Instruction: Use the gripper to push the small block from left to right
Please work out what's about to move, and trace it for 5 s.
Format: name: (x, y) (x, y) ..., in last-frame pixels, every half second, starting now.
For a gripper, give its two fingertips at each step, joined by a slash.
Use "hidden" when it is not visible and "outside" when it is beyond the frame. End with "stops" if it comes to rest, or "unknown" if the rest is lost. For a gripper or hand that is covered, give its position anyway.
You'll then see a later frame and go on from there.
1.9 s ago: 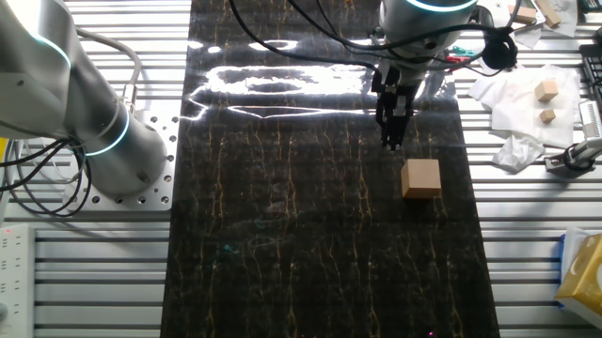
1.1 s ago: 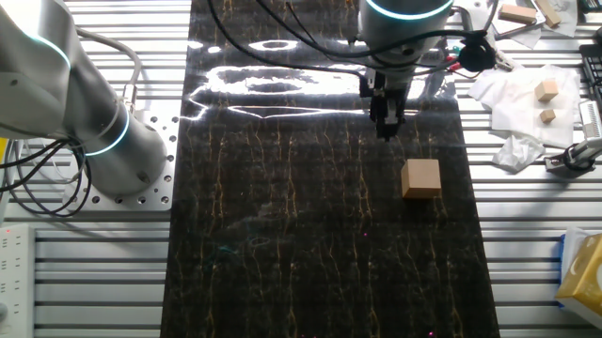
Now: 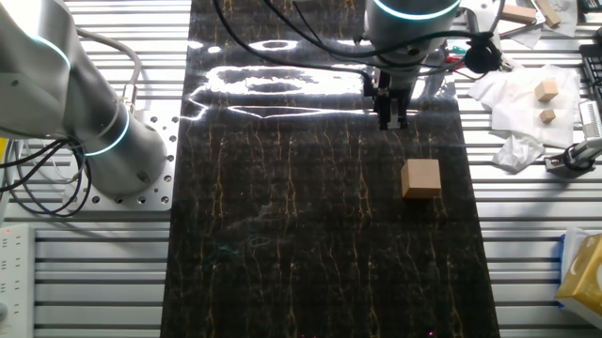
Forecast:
gripper: (383, 122)/(383, 122) (382, 117)/(382, 121) (383, 109)/(384, 129) (386, 97)/(389, 136) (385, 102)/(390, 142) (391, 111)/(397, 151) (404, 120)/(410, 160) (416, 130)/(423, 170) (427, 140)/(435, 180) (433, 148)/(441, 189) (438, 150)/(445, 191)

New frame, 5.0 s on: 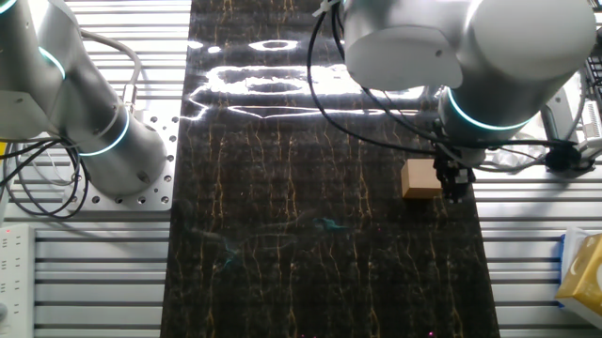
gripper: (438, 150)/(445, 191) (438, 141)/(447, 191) (435, 143)/(441, 182) (431, 141)/(437, 180) (429, 143)/(435, 181) (428, 143)/(433, 183) (428, 143)/(435, 182) (427, 145)/(436, 182) (427, 145)/(437, 183) (426, 139)/(439, 186) (427, 140)/(440, 187)

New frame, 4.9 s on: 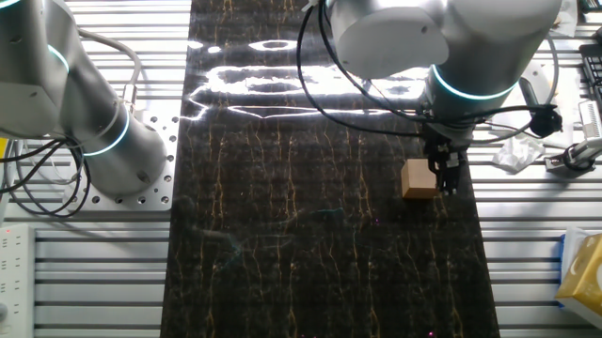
gripper: (426, 140)/(439, 187) (426, 142)/(440, 189) (427, 142)/(441, 188) (427, 148)/(438, 185) (428, 153)/(437, 181) (427, 154)/(437, 180) (429, 155)/(437, 181) (431, 163)/(434, 173) (430, 161)/(434, 175) (429, 153)/(437, 181) (426, 142)/(441, 188)

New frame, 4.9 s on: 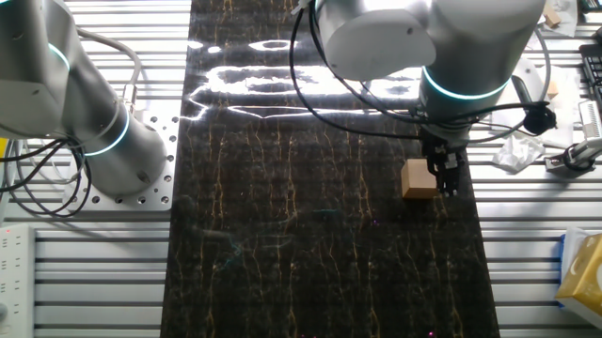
gripper: (426, 142)/(441, 188) (426, 142)/(440, 188) (427, 142)/(440, 189) (426, 142)/(440, 189) (426, 142)/(440, 189) (426, 142)/(441, 188) (427, 146)/(441, 192) (427, 152)/(442, 198) stops

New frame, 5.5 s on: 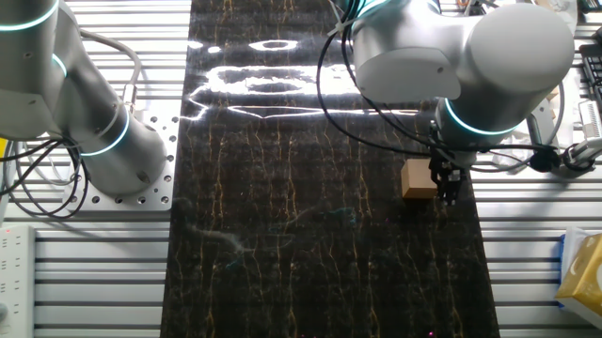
wooden block: (421, 178) (421, 178) (421, 177) (420, 176) (419, 174) (417, 170) stops
gripper: (432, 149)/(440, 196) (430, 148)/(438, 195) (426, 150)/(434, 196) (427, 146)/(433, 192) (428, 142)/(432, 187) (427, 142)/(432, 187) (425, 147)/(429, 184) (425, 142)/(430, 187) stops

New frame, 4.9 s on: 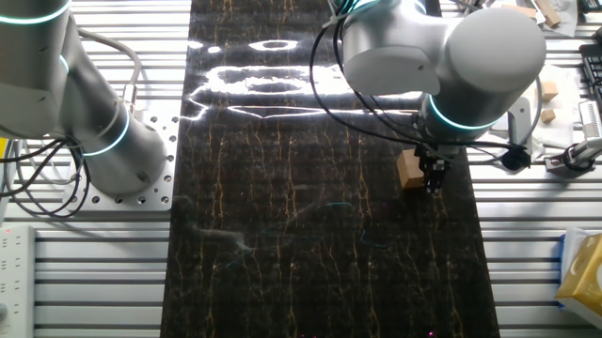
wooden block: (417, 167) (416, 166) (415, 161) (414, 158) (413, 157) (413, 153) (412, 149) (409, 144) (407, 138) (404, 133) (403, 127)
gripper: (427, 138)/(427, 183) (427, 136)/(426, 182) (427, 133)/(426, 178) (426, 130)/(425, 175) (426, 127)/(424, 172) (426, 124)/(423, 168) (425, 121)/(422, 164) (425, 115)/(420, 158) (424, 110)/(418, 153) (427, 104)/(418, 146) (429, 96)/(420, 138)

